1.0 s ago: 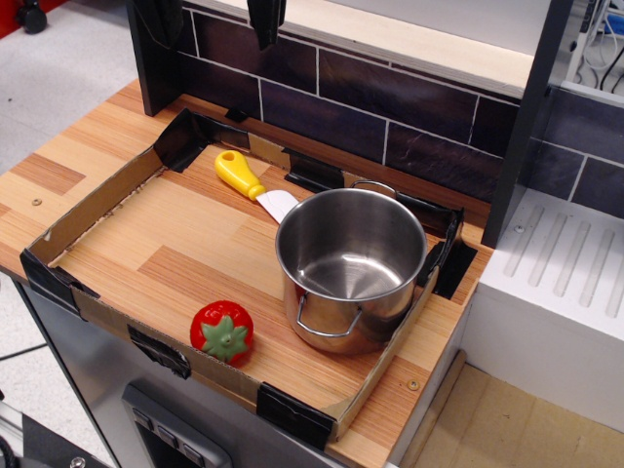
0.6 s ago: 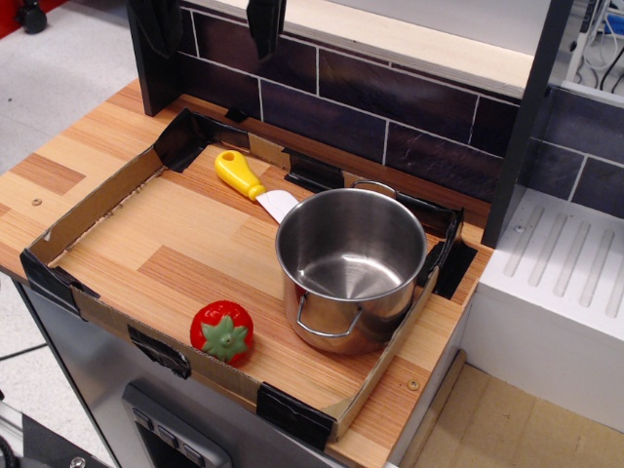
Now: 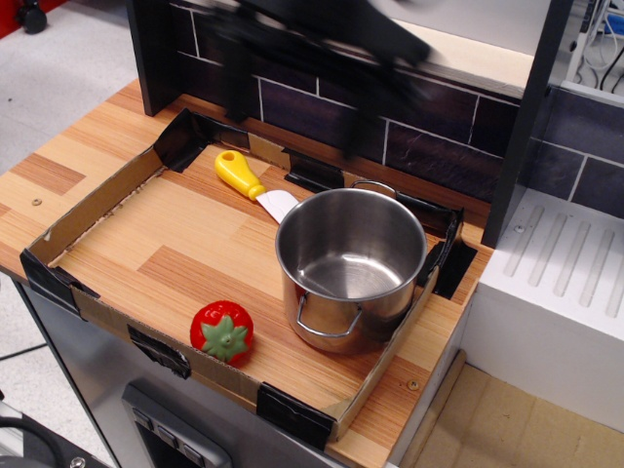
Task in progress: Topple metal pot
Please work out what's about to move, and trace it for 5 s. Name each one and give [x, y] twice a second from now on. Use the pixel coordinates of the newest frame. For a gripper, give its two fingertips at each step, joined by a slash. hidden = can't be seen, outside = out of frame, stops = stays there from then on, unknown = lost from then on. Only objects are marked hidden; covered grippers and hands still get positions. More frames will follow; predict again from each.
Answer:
metal pot: [351, 268] [351, 268] [351, 268] [351, 268] [351, 268] [340, 255] [318, 226] [319, 223] [278, 201] [185, 165] [176, 178]
black robot gripper: [237, 117]/[351, 156] [277, 225]/[370, 275] [318, 333]/[388, 394] [282, 318]/[350, 375] [266, 302]/[331, 358] [276, 321]/[308, 349] [278, 312]/[295, 326] [261, 250]/[280, 262] [210, 185]/[229, 194] [126, 146]/[147, 155] [100, 179]/[119, 188]

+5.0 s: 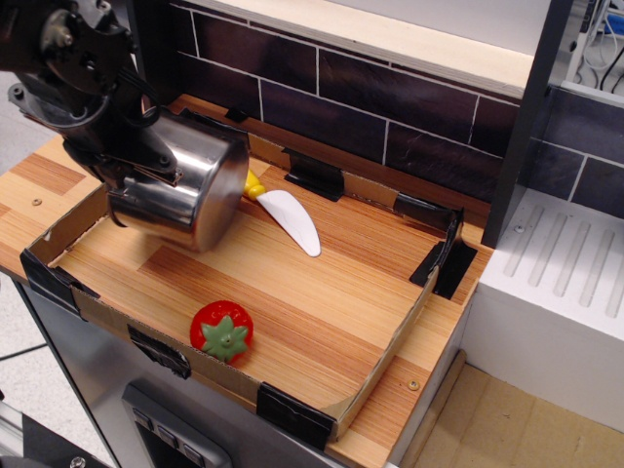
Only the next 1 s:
metal pot: [176, 178] [150, 213] [144, 219]
black robot gripper: [100, 179]/[119, 188] [52, 136]/[99, 156] [2, 48]/[88, 68]

